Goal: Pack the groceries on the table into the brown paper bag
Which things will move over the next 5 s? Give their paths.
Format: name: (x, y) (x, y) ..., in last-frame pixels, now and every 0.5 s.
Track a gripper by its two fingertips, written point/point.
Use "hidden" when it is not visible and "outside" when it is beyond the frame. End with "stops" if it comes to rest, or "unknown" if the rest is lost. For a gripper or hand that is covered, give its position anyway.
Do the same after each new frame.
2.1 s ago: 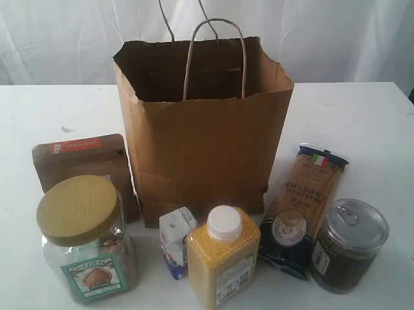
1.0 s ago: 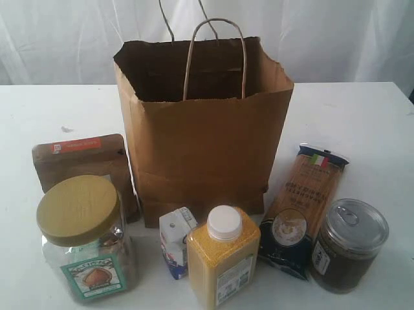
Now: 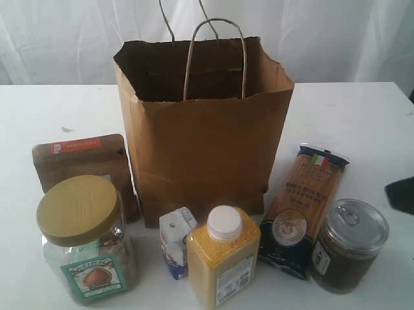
dark jar with silver lid: (348, 247) (348, 247) (348, 247) (349, 246) (344, 228) (337, 111) (317, 6) (248, 29) (213, 77) (209, 108) hidden
robot's right gripper: (392, 195)/outside (338, 235)/(395, 202) (330, 243)/(383, 213) (326, 259)/(371, 234) (322, 251)/(360, 234) (316, 114)/(359, 98) outside (219, 24)/(261, 7) (189, 84)/(227, 66) (187, 115)/(223, 99) (180, 118)/(218, 103)

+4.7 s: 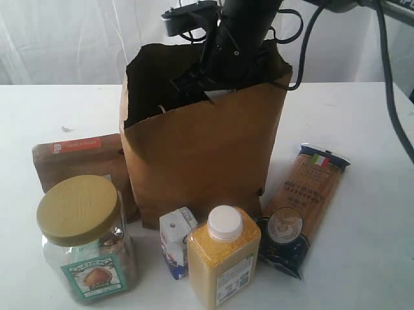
robot's right gripper: (187, 119)/(223, 103) (175, 114)/(214, 101) (176, 69)/(221, 57) (189, 88)/(232, 72) (194, 71)/(240, 55) (209, 78)/(256, 59) (297, 63)/(322, 52) (316, 226)/(344, 178) (261, 248)/(270, 176) (229, 263)/(222, 195) (224, 277)/(217, 220)

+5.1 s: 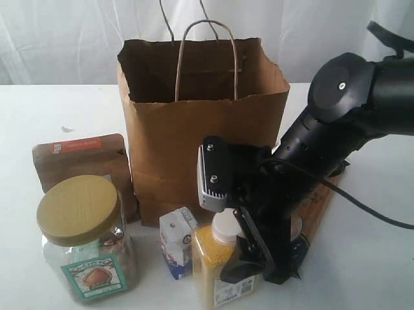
yellow grain bottle with white cap: (227, 258) (230, 265) (245, 259) (264, 229) (303, 132) (320, 31) (277, 28) (243, 38) (225, 75) (197, 95) hidden
robot's right gripper: (225, 280)/(218, 226) (220, 281)/(228, 246) (233, 284)/(242, 248) (263, 255)/(274, 216) (280, 104)/(310, 72) outside outside (208, 6)/outside (194, 49)/(227, 36) (168, 77)/(199, 67) (163, 109)/(192, 99)

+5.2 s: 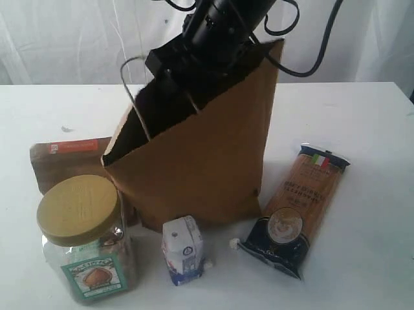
robot's right gripper: (156, 103)/(192, 92) (156, 82)/(193, 72) (174, 87)/(210, 74) (187, 84)/(225, 69) (241, 79)/(277, 64) outside (374, 242)/(374, 242) (372, 177)/(372, 177) (401, 203)/(401, 203) outside outside

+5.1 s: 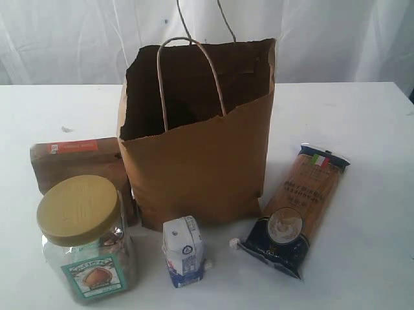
robot's left gripper: outside outside outside outside outside outside (29, 211)/(81, 239) (42, 178)/(87, 215) (63, 181)/(109, 223) (60, 183)/(107, 224) (63, 196)/(111, 236)

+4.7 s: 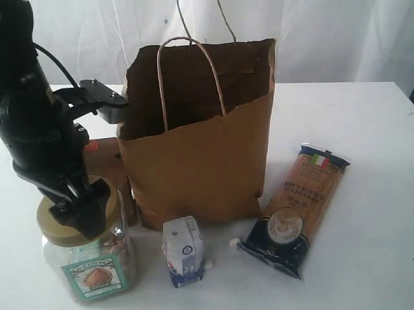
clear nut jar with gold lid: (87, 238) (88, 237) (87, 217) (86, 162) (83, 84) (94, 27) (123, 22) (167, 13) (173, 66) (173, 88) (155, 83)
robot's left gripper: (61, 189)/(108, 230) (64, 202)/(112, 240) (60, 194)/(110, 231) (56, 114)/(112, 149) (44, 26)/(110, 57) outside outside outside (148, 11)/(199, 38) (157, 47)/(204, 74) (132, 34)/(181, 67)

